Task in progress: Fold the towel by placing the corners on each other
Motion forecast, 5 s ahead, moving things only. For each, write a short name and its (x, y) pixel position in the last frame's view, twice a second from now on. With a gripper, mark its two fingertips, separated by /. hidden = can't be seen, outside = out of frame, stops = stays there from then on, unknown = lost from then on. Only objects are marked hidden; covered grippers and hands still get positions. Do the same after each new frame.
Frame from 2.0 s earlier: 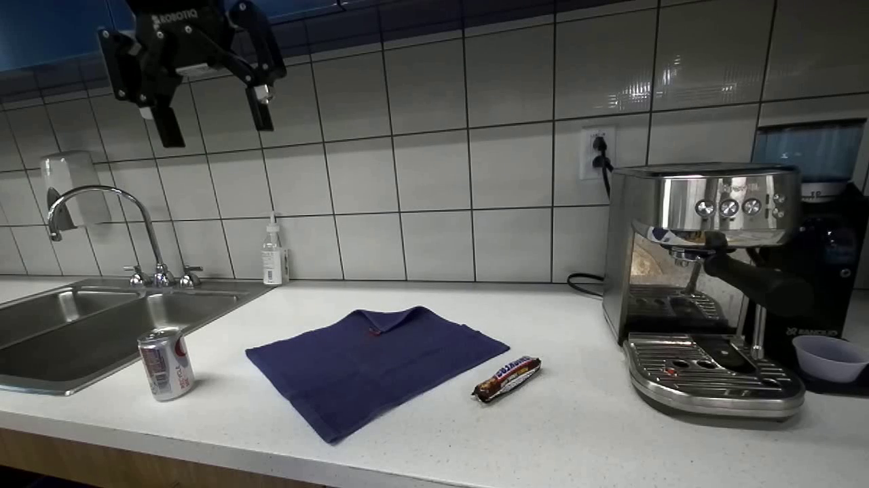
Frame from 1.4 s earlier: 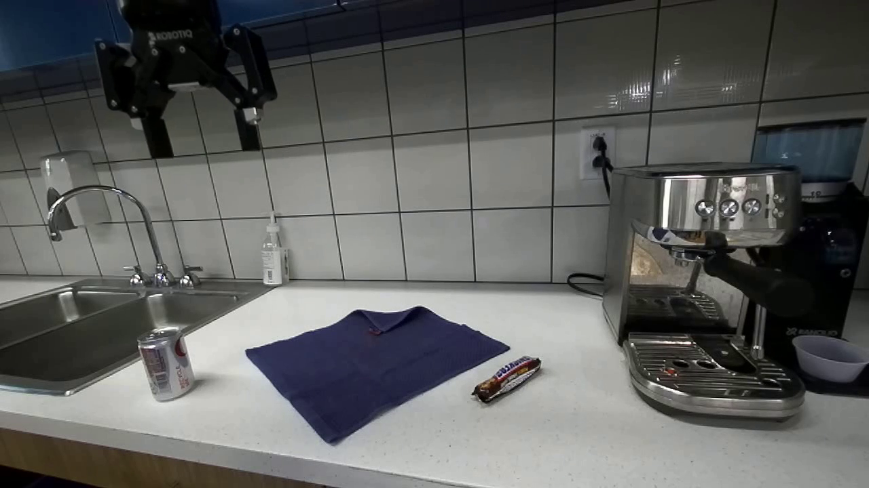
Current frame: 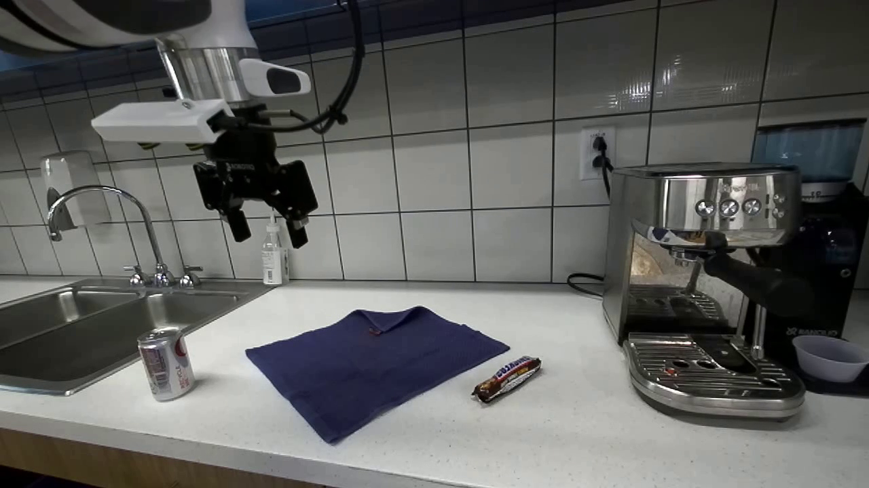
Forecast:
gripper: (300, 243)/(245, 240) (329, 271)/(281, 265) (351, 291)/(309, 281) (354, 290)/(312, 281) (352, 288)/(314, 276) (354, 299)/(324, 282) (374, 300)/(346, 283) (390, 300)/(365, 283) (401, 308)/(377, 290) (409, 317)/(385, 300) (413, 320)/(390, 303)

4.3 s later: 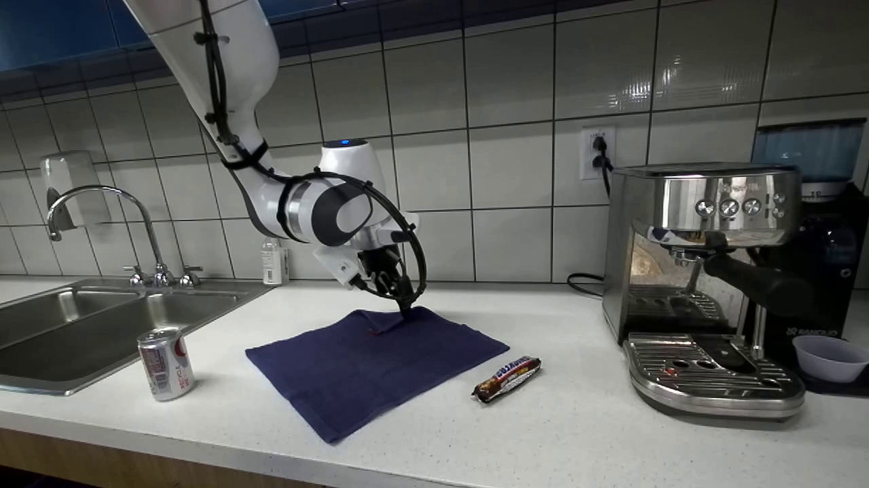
gripper: (407, 314)/(383, 297) (412, 320)/(388, 303) (415, 320)/(391, 303) (412, 318)/(389, 301) (410, 316)/(387, 299) (410, 314)/(387, 298) (410, 317)/(386, 300) (408, 316)/(392, 305) (402, 312)/(401, 311) (405, 312)/(405, 311) (408, 309)/(407, 308)

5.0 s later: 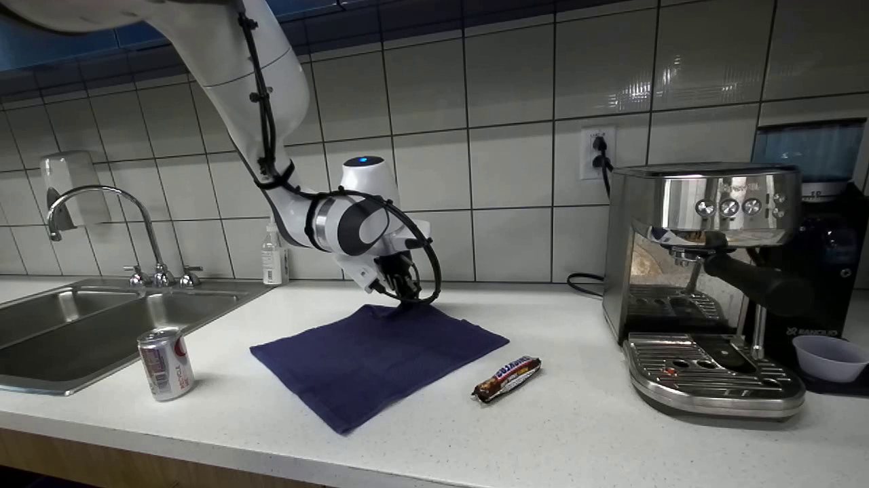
gripper: (408, 309)/(407, 308) (411, 302)/(411, 302) (412, 300)/(411, 299) (406, 299)/(405, 299) (402, 303)/(401, 303) (400, 307)/(399, 306) (393, 308)/(392, 307) (390, 317)/(389, 317) stops

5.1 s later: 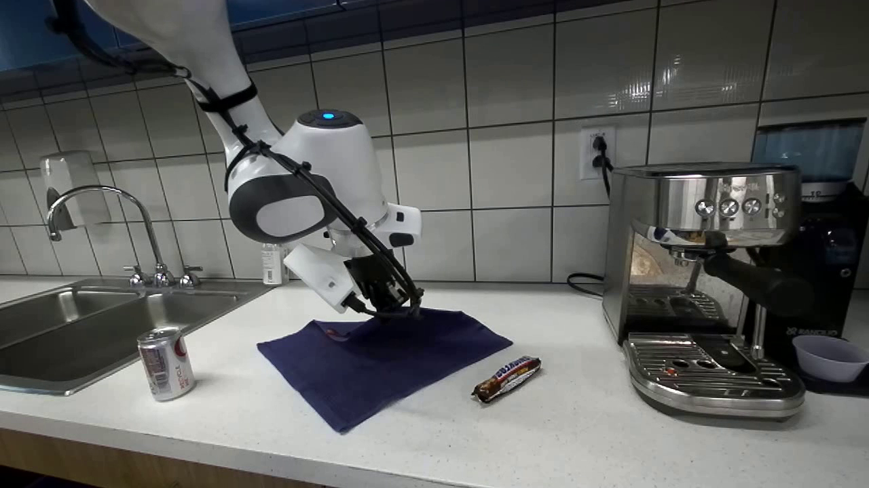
gripper: (387, 320)/(386, 319) (388, 321)/(387, 321) (381, 332)/(380, 331) (377, 342)/(376, 342) (375, 348)/(374, 347) (375, 349)/(374, 349) (374, 354)/(370, 352) (384, 358)/(353, 343) (386, 356)/(340, 335) (385, 355)/(342, 333) (397, 357)/(356, 336)

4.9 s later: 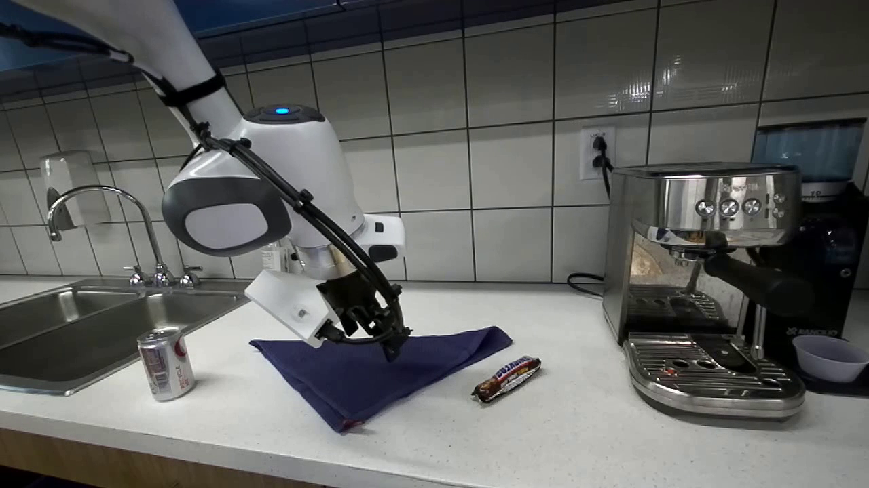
gripper: (393, 356)/(352, 335) (417, 353)/(376, 334) (452, 337)/(410, 321) (470, 326)/(429, 311) (482, 326)/(442, 310) (488, 327)/(450, 312) (496, 326)/(457, 311) (500, 326)/(462, 311) (503, 329)/(464, 313) (499, 331)/(461, 316) (499, 335)/(460, 319)

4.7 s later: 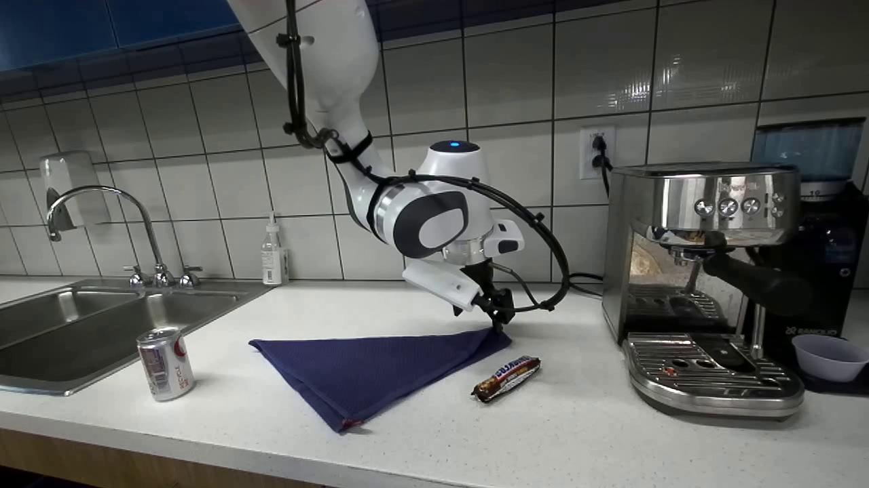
dark blue towel: (369, 370) (369, 369) (368, 369) (368, 369) (368, 368) (366, 367) (363, 367) (358, 367) (351, 369) (345, 369) (339, 370)
gripper: (498, 332)/(460, 317) (498, 338)/(464, 323) (488, 337)/(476, 332) (482, 332)/(481, 332) (470, 323)/(468, 323) (445, 321)/(444, 321) (415, 320)/(414, 320) (384, 321)/(383, 321) (357, 323)/(356, 323) (343, 321)/(342, 321) (328, 325)/(326, 325)

